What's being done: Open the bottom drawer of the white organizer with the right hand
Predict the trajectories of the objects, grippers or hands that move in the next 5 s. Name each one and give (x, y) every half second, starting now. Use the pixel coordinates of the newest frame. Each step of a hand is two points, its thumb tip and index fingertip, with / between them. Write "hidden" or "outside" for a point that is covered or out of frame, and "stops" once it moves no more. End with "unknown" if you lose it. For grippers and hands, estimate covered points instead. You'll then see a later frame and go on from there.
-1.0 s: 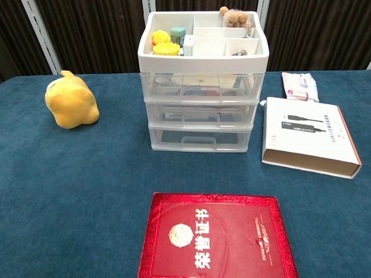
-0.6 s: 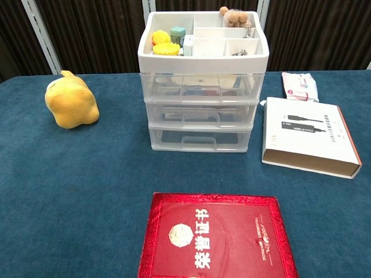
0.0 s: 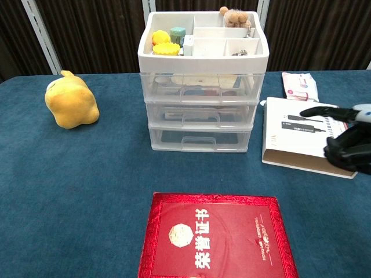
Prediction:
clear plastic drawer: (199, 130) (199, 130) (199, 130) (199, 130) (199, 130) (199, 129) (198, 129) (196, 133) (194, 138) stops
red certificate folder: (217, 239) (217, 239) (217, 239) (217, 239) (217, 239) (217, 239) (217, 239) (217, 241) (219, 245) stops
black five-fingered robot hand: (300, 114)/(329, 139) (220, 145)/(232, 163) (206, 145)/(206, 159) (203, 147)/(196, 152) (202, 146)/(189, 147) (200, 141)/(185, 142) (199, 140)/(182, 143) (198, 146)/(180, 149) (197, 157)/(179, 159) (186, 153)/(187, 162) (190, 140)/(194, 152)

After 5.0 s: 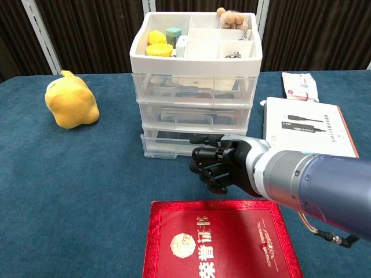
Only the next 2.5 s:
clear plastic drawer: (194, 136) (194, 136) (194, 144) (194, 163) stops
white marker with blue cap: (192, 118) (192, 116) (190, 123) (185, 140) (186, 158) (185, 182)
black five-fingered robot hand: (190, 140)/(194, 152) (202, 137)/(219, 147) (214, 150)/(231, 155) (217, 181)/(238, 171) (237, 137)/(246, 175) (339, 64)/(356, 115)

